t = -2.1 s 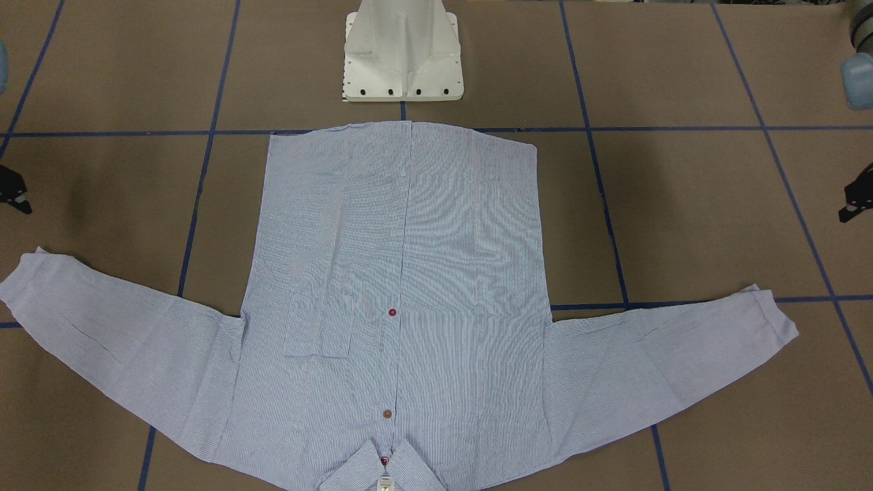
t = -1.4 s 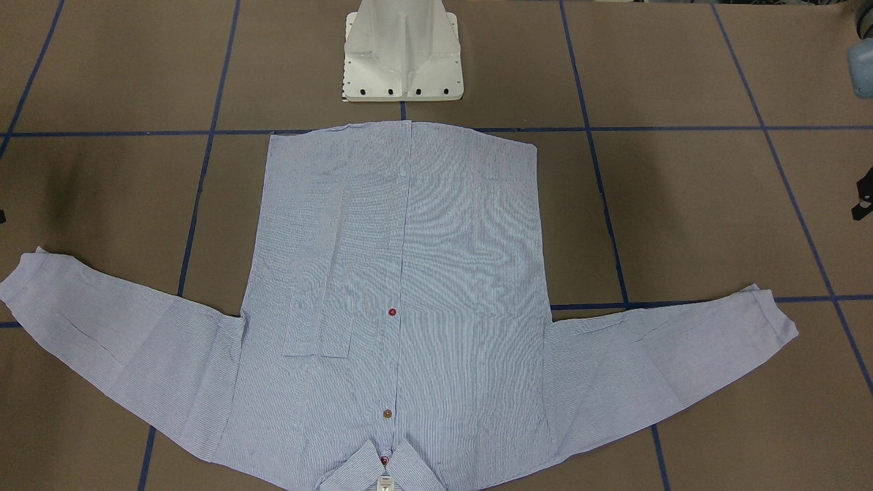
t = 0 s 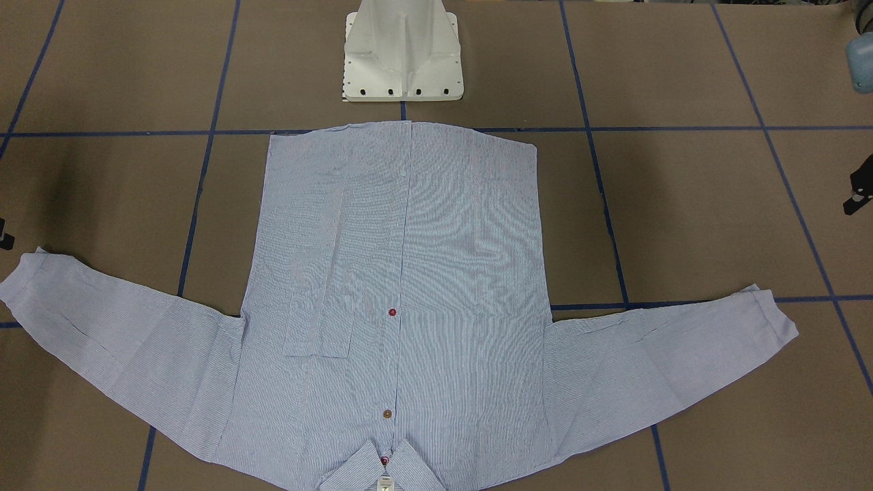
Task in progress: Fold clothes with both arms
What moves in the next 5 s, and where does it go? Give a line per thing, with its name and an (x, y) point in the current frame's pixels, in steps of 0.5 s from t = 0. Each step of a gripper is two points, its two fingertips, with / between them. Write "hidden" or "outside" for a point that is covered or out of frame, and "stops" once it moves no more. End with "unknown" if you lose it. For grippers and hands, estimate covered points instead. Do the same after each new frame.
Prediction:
light blue striped shirt: (400, 325) (400, 325) (400, 325) (400, 325) (400, 325) (400, 325) (400, 324) (400, 324) (400, 323) (416, 323) (428, 323)
robot's left gripper: outside/(846, 211) outside/(832, 205) (869, 218)/(818, 199) stops
robot's right gripper: (18, 247)/outside (41, 259)/outside (42, 257)/(3, 245) (57, 257)/(18, 245) (56, 258)/(20, 247) (54, 261)/(20, 248) (52, 262)/(22, 251) (43, 258)/(41, 257) (67, 268)/(66, 267) (194, 299)/(193, 299) (348, 305)/(346, 305)

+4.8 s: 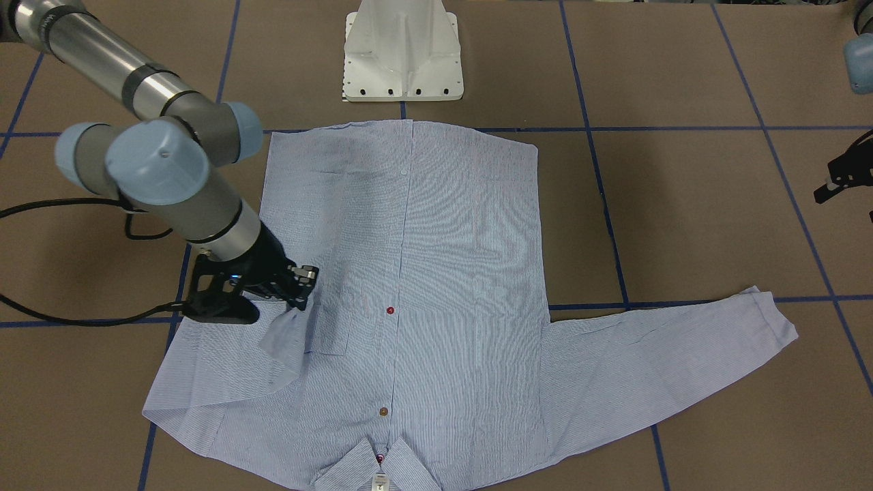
robot's left gripper: (868, 220)/(817, 200) (868, 220)/(817, 200) (868, 220)/(817, 200) (868, 219)/(817, 200) (867, 219)/(816, 200) (869, 233)/(817, 212) outside/(827, 261) (832, 311)/(788, 296) (827, 324)/(782, 312) (822, 319)/(778, 310) (807, 304)/(768, 298)
robot's right gripper: (300, 306)/(299, 306) (411, 305)/(409, 305) (448, 297)/(446, 298) (460, 292)/(457, 293) (478, 296)/(444, 297) (490, 290)/(432, 282) (386, 305)/(330, 295) (317, 281)/(264, 274) (301, 273)/(249, 266) (296, 275)/(245, 267) (293, 272)/(241, 265)

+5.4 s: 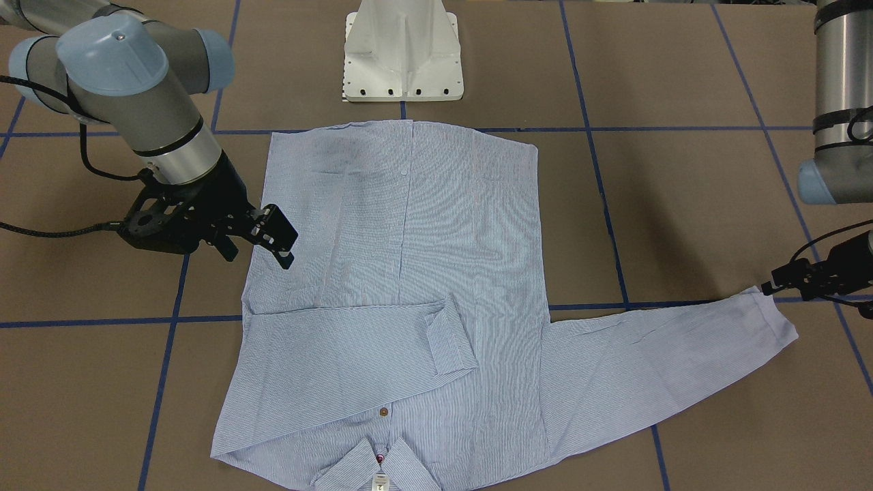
light blue striped shirt: (439, 322) (439, 322) (439, 322) (439, 322) (439, 322) (431, 322) (420, 320) (407, 317) (394, 314) stops
robot's left gripper: (800, 297)/(763, 292) (782, 296)/(748, 290) (774, 295)/(747, 291) (759, 295)/(756, 295) (748, 302)/(748, 302) (701, 329)/(700, 329) (567, 323)/(567, 323) (428, 294)/(428, 294) (357, 265)/(357, 265) (336, 253)/(335, 253) (320, 241)/(314, 241)
robot's right gripper: (288, 265)/(237, 258) (286, 264)/(235, 258) (286, 264)/(234, 257) (283, 265)/(232, 258) (278, 267)/(227, 260) (253, 261)/(203, 254) (196, 270)/(145, 261) (146, 275)/(95, 264) (122, 277)/(72, 265) (116, 277)/(66, 264) (106, 277)/(56, 264)

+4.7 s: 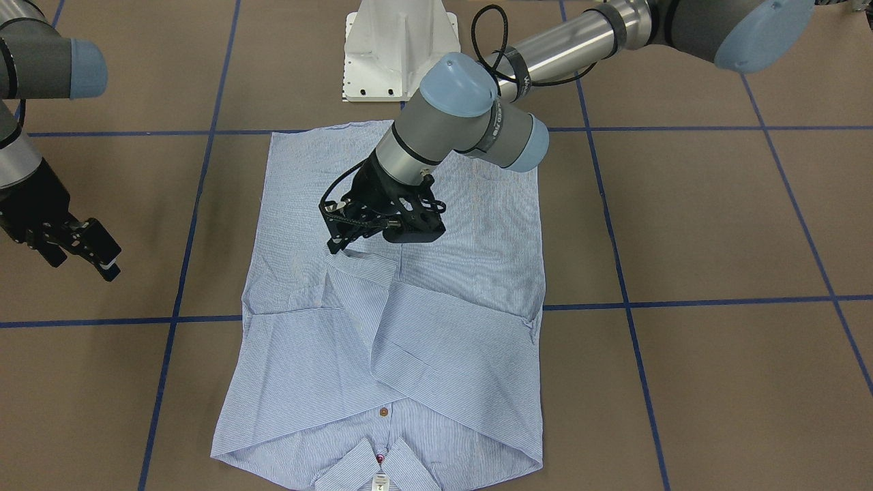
robot's left gripper: (332, 250)/(332, 250) (319, 236)/(296, 235) (322, 226)/(277, 221) (398, 216)/(357, 206) (471, 224)/(433, 210) (481, 225)/(442, 211) (481, 225)/(442, 211) (481, 225)/(442, 212) (482, 225)/(443, 212) (483, 226)/(445, 214) (522, 215)/(487, 207)
robot's right gripper: (113, 277)/(63, 264) (103, 275)/(53, 262) (107, 264)/(59, 252) (200, 225)/(158, 214) (288, 177)/(254, 166) (302, 152)/(273, 141) (293, 148)/(265, 135) (295, 145)/(267, 133) (292, 143)/(272, 135) (282, 140)/(282, 139) (278, 134)/(277, 134)

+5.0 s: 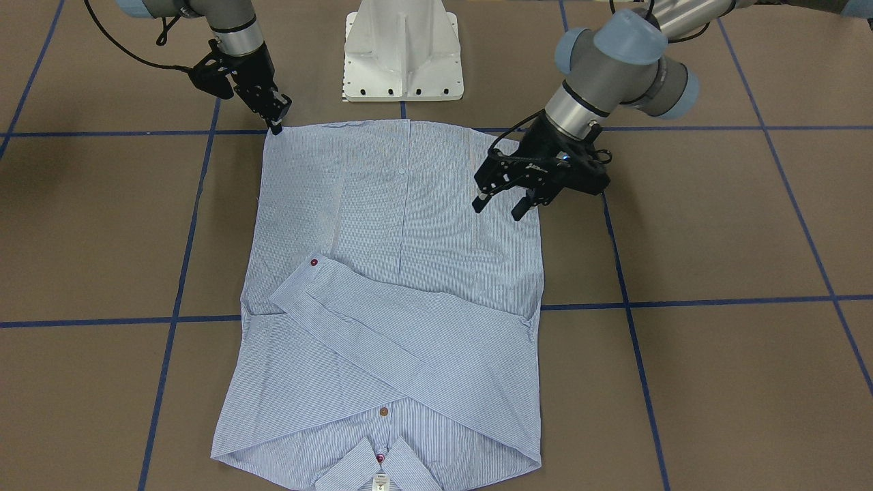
light blue striped shirt: (390, 311) (390, 311) (390, 311) (390, 311) (390, 311) (390, 311) (391, 307) (392, 293) (394, 286) (394, 293) (395, 313)
robot's left gripper: (518, 217)/(483, 209) (563, 178)/(531, 175) (549, 161)/(519, 162) (540, 154)/(514, 156) (536, 152)/(513, 154) (530, 154)/(518, 155) (519, 146)/(518, 146) (511, 112)/(510, 111) (507, 90)/(507, 90) (526, 133)/(525, 132) (538, 205)/(537, 205)
robot's right gripper: (278, 135)/(277, 134) (277, 134)/(277, 134) (277, 134)/(276, 134) (277, 134)/(276, 134) (277, 134)/(276, 134) (277, 134)/(276, 134) (276, 134)/(276, 134) (269, 127)/(268, 126) (272, 113)/(272, 113) (274, 152)/(273, 152) (258, 204)/(257, 204)

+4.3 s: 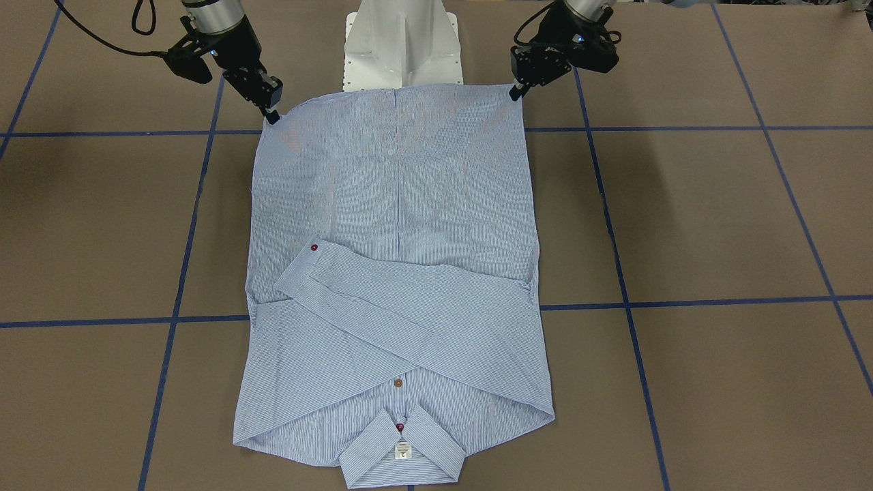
light blue striped shirt: (394, 284) (395, 304) (395, 324) (396, 344) (396, 351) stops
robot's left gripper: (513, 102)/(512, 102) (529, 177)/(528, 177) (557, 231)/(556, 231) (571, 264)/(570, 264) (570, 313)/(569, 313) (569, 356)/(569, 356) (571, 372)/(569, 372) (598, 384)/(580, 390) stops
robot's right gripper: (275, 126)/(275, 125) (265, 184)/(264, 184) (242, 226)/(241, 226) (224, 276)/(223, 276) (238, 336)/(237, 336) (236, 377)/(236, 376) (235, 394)/(230, 390) (252, 415)/(225, 389) (257, 349)/(230, 330) (250, 279)/(223, 265) (264, 269)/(238, 258)

